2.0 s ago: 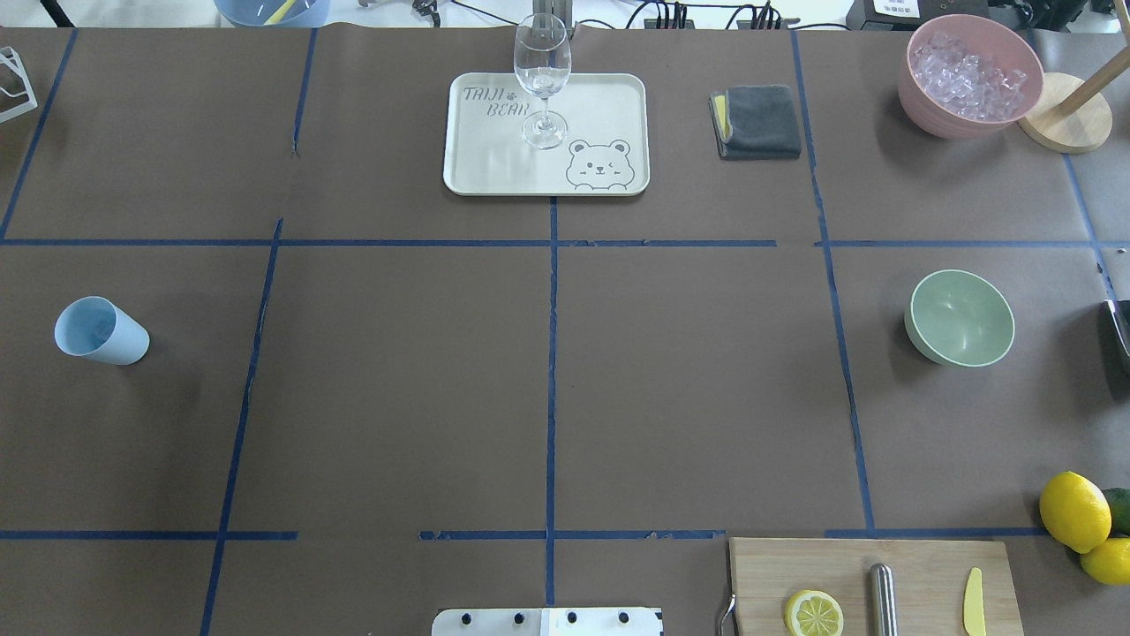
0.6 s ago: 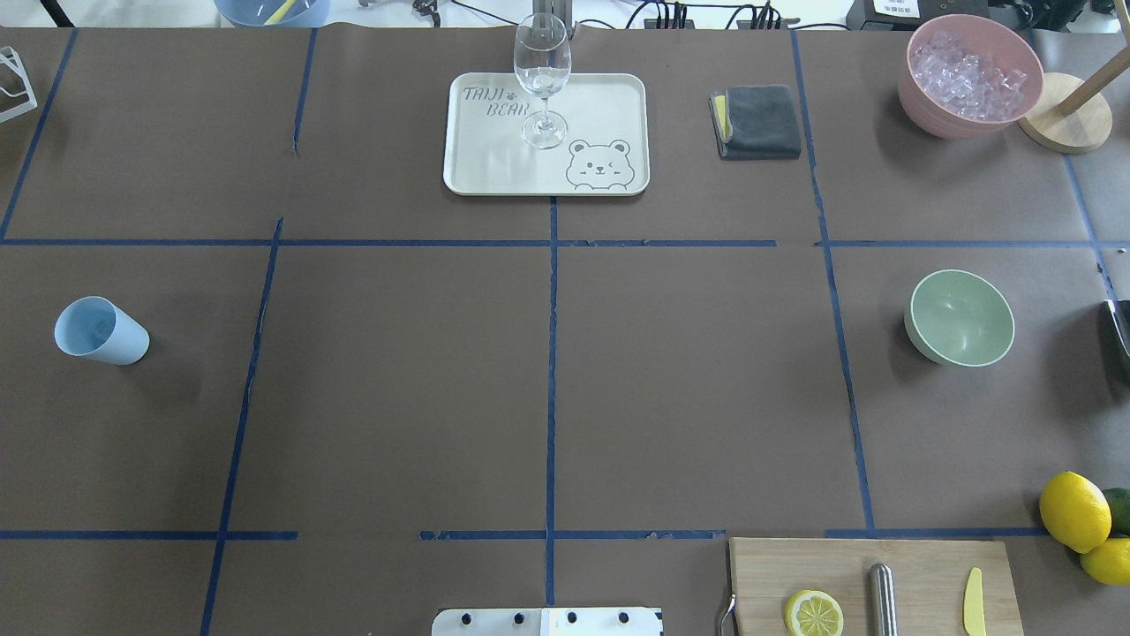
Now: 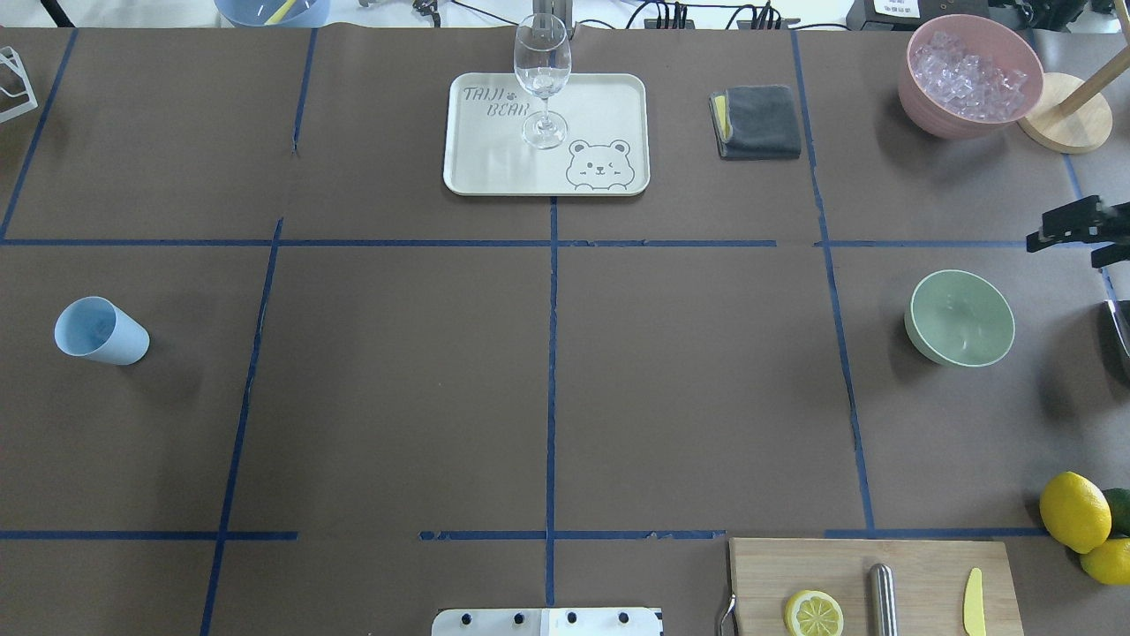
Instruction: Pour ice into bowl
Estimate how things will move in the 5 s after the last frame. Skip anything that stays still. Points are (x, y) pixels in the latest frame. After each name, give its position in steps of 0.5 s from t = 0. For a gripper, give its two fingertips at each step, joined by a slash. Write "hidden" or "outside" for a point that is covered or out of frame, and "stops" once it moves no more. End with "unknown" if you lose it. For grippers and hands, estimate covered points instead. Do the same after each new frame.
green bowl: (959, 320) (959, 320) (959, 320) (957, 323) (955, 327) (884, 305) (810, 281) (727, 275) (630, 297) (550, 319) (501, 344)
robot's left gripper: outside outside outside/(8, 313) outside outside/(0, 322) outside/(39, 344) (20, 377)/(90, 376) (16, 373)/(88, 372) (49, 367)/(119, 366) (74, 352)/(143, 351) (75, 351)/(143, 350)
robot's right gripper: (1032, 246)/(1093, 260) (963, 293)/(1024, 303) (978, 315)/(1039, 324) (977, 331)/(1022, 337) (987, 338)/(993, 338) (952, 322)/(956, 323) (874, 279)/(877, 281) (757, 296)/(760, 298) (655, 310)/(659, 312) (600, 346)/(604, 347) (553, 364)/(557, 366)

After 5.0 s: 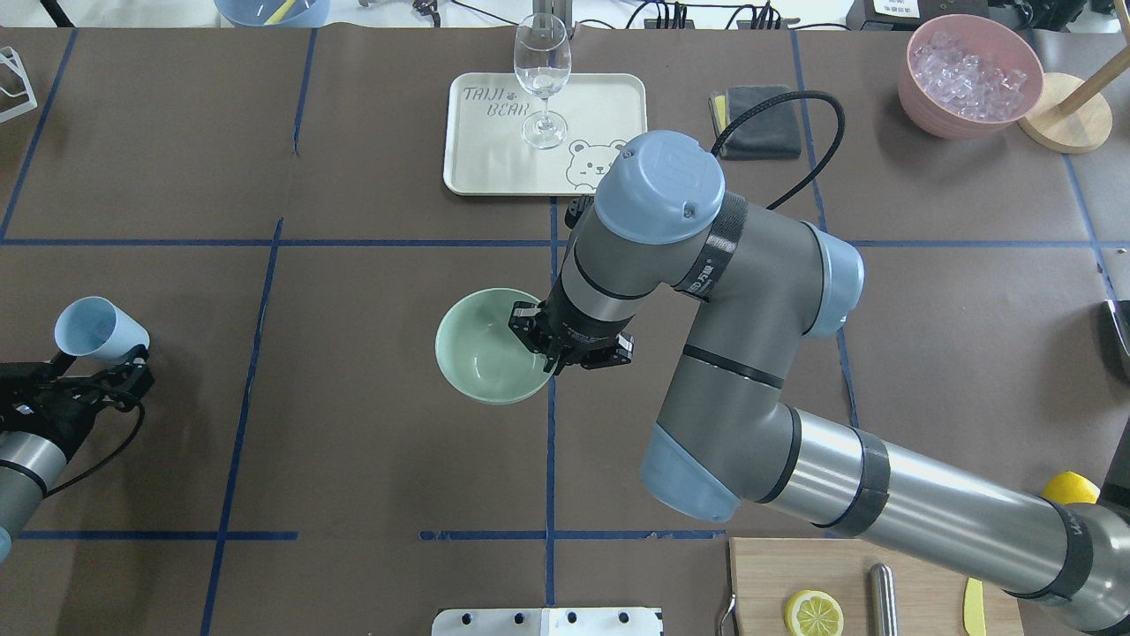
green bowl: (496, 346) (473, 356) (452, 362) (431, 368) (400, 366) (376, 369) (374, 343) stops
light blue cup: (101, 330) (105, 324) (110, 315) (116, 305) (91, 244) (77, 208) (87, 209) (96, 210) (114, 227) (174, 276) (238, 296)
clear ice cubes: hidden hidden hidden hidden hidden hidden hidden hidden (122, 240) (175, 287) (238, 305)
robot's left gripper: (75, 351)/(143, 350) (88, 343)/(155, 341) (75, 324)/(144, 322) (99, 310)/(161, 308) (71, 234)/(127, 240) (63, 204)/(122, 212) (81, 209)/(138, 218) (92, 206)/(149, 216) (105, 222)/(163, 231) (158, 269)/(217, 278) (221, 281)/(281, 293)
robot's right gripper: (550, 366)/(554, 367) (530, 382)/(534, 383) (507, 387)/(510, 388) (486, 387)/(490, 388) (452, 381)/(456, 382) (427, 382)/(431, 383) (422, 340)/(431, 343) (404, 278)/(458, 296) (479, 258)/(547, 284) (528, 271)/(595, 296) (548, 279)/(613, 303)

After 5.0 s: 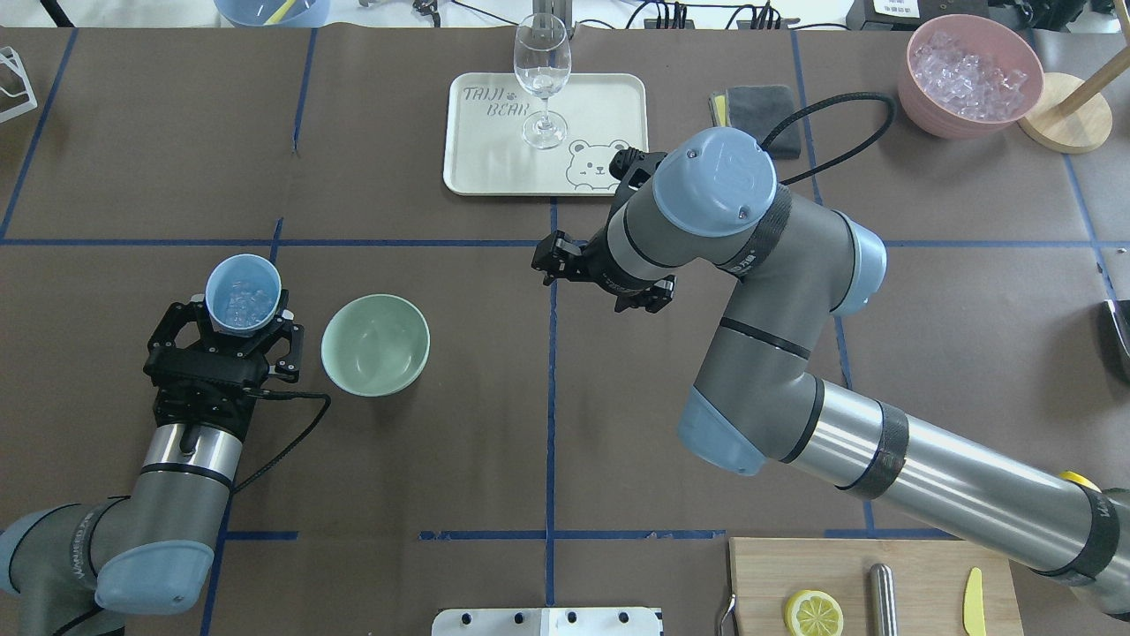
light blue cup: (244, 297) (272, 300) (280, 303) (271, 303) (265, 304) (263, 304) (263, 304) (253, 301) (243, 297) (216, 292) (151, 287)
clear ice cubes: (244, 306) (274, 308) hidden hidden hidden (383, 352) stops
robot's left gripper: (223, 281)/(283, 293) (248, 280)/(300, 301) (250, 271)/(289, 299) (248, 266)/(272, 295) (254, 266)/(266, 296) (257, 265)/(263, 295) (256, 265)/(262, 296) (259, 265)/(267, 300) (231, 257)/(244, 304) (202, 249)/(229, 300) (125, 256)/(167, 304)
robot's right gripper: (549, 279)/(614, 303) (552, 280)/(617, 304) (551, 281)/(616, 304) (551, 281)/(616, 304) (551, 281)/(616, 304) (551, 281)/(616, 304) (550, 280)/(615, 304) (549, 280)/(615, 304) (547, 280)/(612, 303) (539, 285)/(605, 308) (528, 298)/(594, 320)

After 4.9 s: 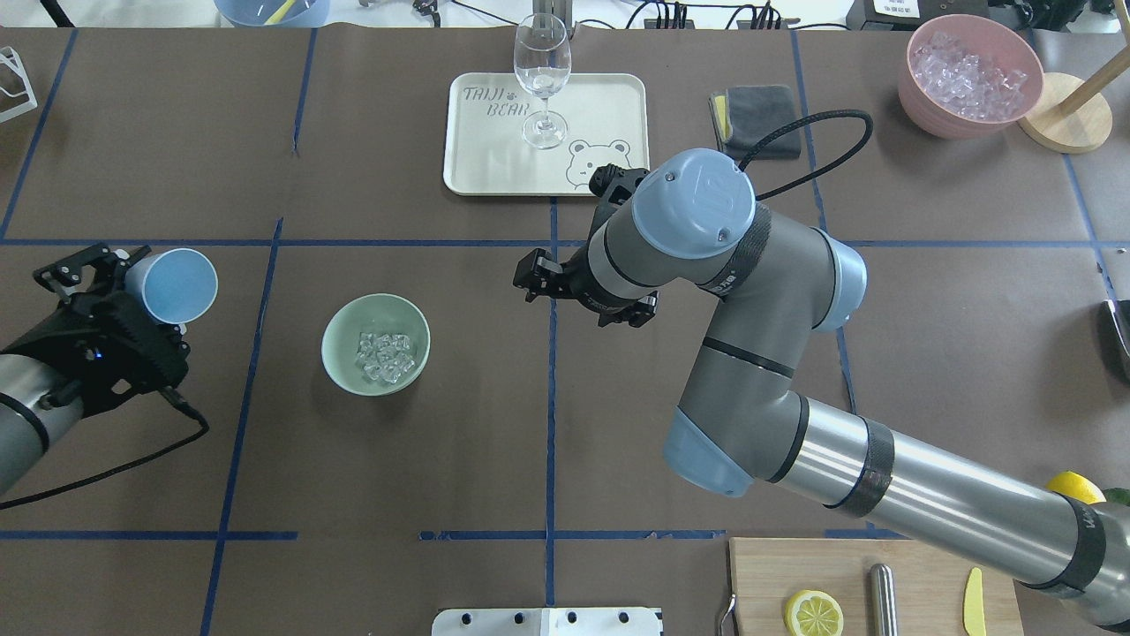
green bowl: (376, 345) (376, 345) (376, 345) (376, 345) (372, 343) (355, 335) (367, 281) (441, 246) (471, 241) (481, 240) (525, 256)
light blue cup: (169, 286) (82, 292) (53, 297) (50, 302) (52, 306) (53, 306) (67, 319) (75, 326) (82, 329) (90, 332) (93, 334)
clear ice cubes: (385, 357) (385, 357) (385, 357) (385, 357) (381, 355) (365, 349) (376, 297) (444, 266) (473, 263) (483, 262) (523, 276)
robot's left gripper: (144, 255)/(183, 303) (68, 273)/(120, 310) (52, 292)/(105, 308) (51, 299)/(103, 310) (53, 307)/(103, 313) (53, 305)/(103, 309) (59, 314)/(106, 314) (75, 322)/(122, 321) (84, 319)/(131, 318) (80, 321)/(131, 320) (69, 323)/(135, 322)
robot's right gripper: (530, 296)/(597, 318) (494, 313)/(561, 333) (425, 335)/(492, 352) (400, 346)/(466, 362) (406, 356)/(448, 365) (411, 352)/(414, 352) (408, 297)/(411, 298) (504, 267)/(508, 269) (533, 263)/(537, 264) (536, 262)/(539, 264) (576, 278)/(580, 279)

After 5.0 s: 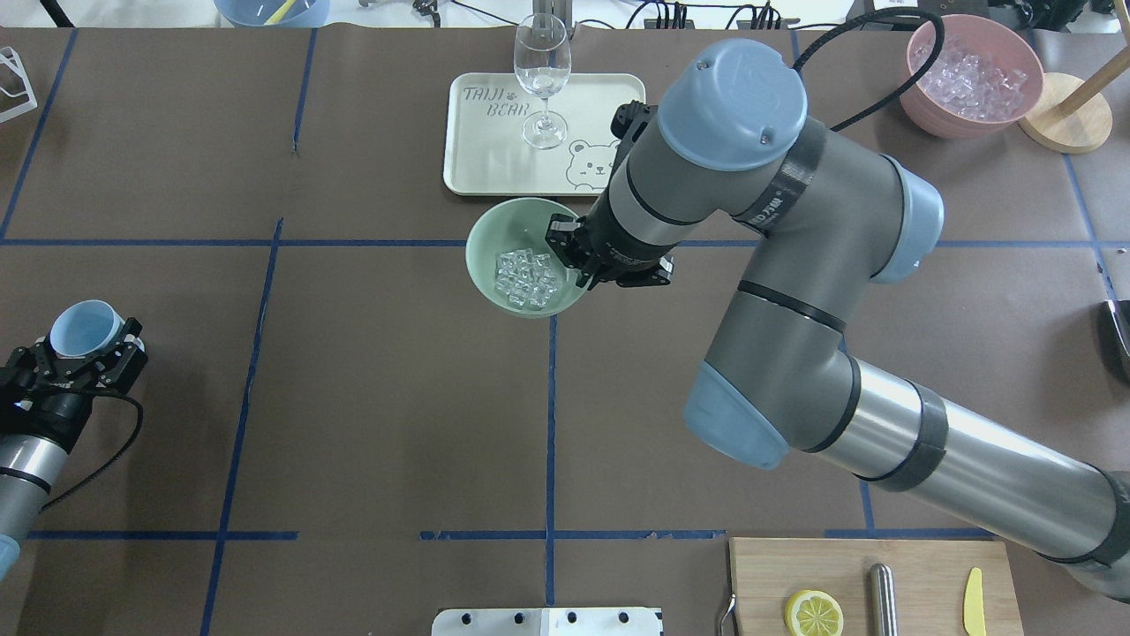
green bowl: (530, 258) (608, 284) (646, 300) (768, 304) (875, 307) (927, 304) (969, 324) (1005, 336) stops
clear ice cubes: (528, 277) (603, 303) (639, 318) (757, 322) (860, 324) (910, 320) (951, 338) (985, 348) stops
robot's left gripper: (69, 323)/(135, 322) (63, 317)/(131, 318) (34, 310)/(107, 313) (33, 274)/(110, 285) (9, 207)/(89, 232) outside/(56, 179) outside/(7, 129) outside outside outside outside
robot's right gripper: (583, 281)/(587, 282) (661, 305)/(664, 307) (692, 318)/(695, 319) (787, 328)/(790, 328) (931, 310)/(935, 310) (976, 306)/(979, 306) (1007, 326)/(1011, 326) (1041, 337)/(1056, 338) (1073, 323)/outside outside outside

